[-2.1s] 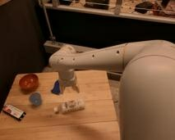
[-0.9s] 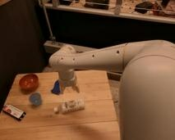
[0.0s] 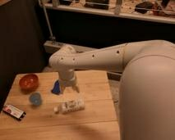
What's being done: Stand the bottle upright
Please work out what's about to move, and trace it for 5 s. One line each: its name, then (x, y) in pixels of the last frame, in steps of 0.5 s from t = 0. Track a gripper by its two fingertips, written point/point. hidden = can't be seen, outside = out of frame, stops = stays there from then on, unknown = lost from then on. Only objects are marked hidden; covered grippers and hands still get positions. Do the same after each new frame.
robot's right gripper: (62, 92)/(79, 90) (62, 92)/(79, 90) (57, 93)/(74, 87) (52, 95)/(65, 82) (51, 93)/(62, 79) (53, 100)/(61, 85) (52, 100)/(60, 85) (52, 99)/(57, 82) (52, 103)/(51, 86) (54, 107)/(53, 91) (55, 110)/(54, 94)

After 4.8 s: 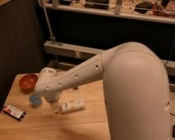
robot's right gripper: (54, 109)/(53, 93) (55, 111)/(54, 95) (57, 113)/(55, 97) (57, 116)/(55, 101) (56, 117)/(54, 102) (56, 117)/(53, 102) (55, 117)/(53, 102) (56, 116)/(54, 101) (57, 117)/(55, 102) (57, 116)/(55, 103) (56, 112)/(55, 107)

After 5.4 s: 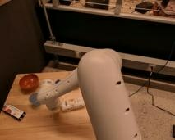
white plastic bottle: (70, 105) (70, 105) (69, 105) (69, 104) (69, 103) (68, 103) (67, 103) (66, 102) (65, 101) (65, 100) (64, 100)
robot's right gripper: (56, 112)/(55, 107) (55, 111)/(54, 106) (54, 110)/(53, 105) (53, 108)/(53, 103) (53, 108)/(53, 103) (52, 107)/(52, 102) (51, 107)/(50, 101) (49, 106)/(49, 101) (47, 103)/(47, 98) (48, 101)/(48, 95) (47, 99)/(48, 94)

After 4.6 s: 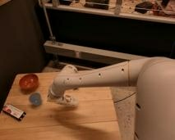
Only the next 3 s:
white plastic bottle: (65, 100) (63, 100) (63, 100) (62, 100) (61, 100) stops
robot's right gripper: (48, 100)/(48, 95) (47, 99)/(48, 93) (47, 97)/(48, 92) (50, 96)/(50, 90) (48, 94)/(49, 89) (50, 94)/(50, 89) (50, 94)/(51, 89)

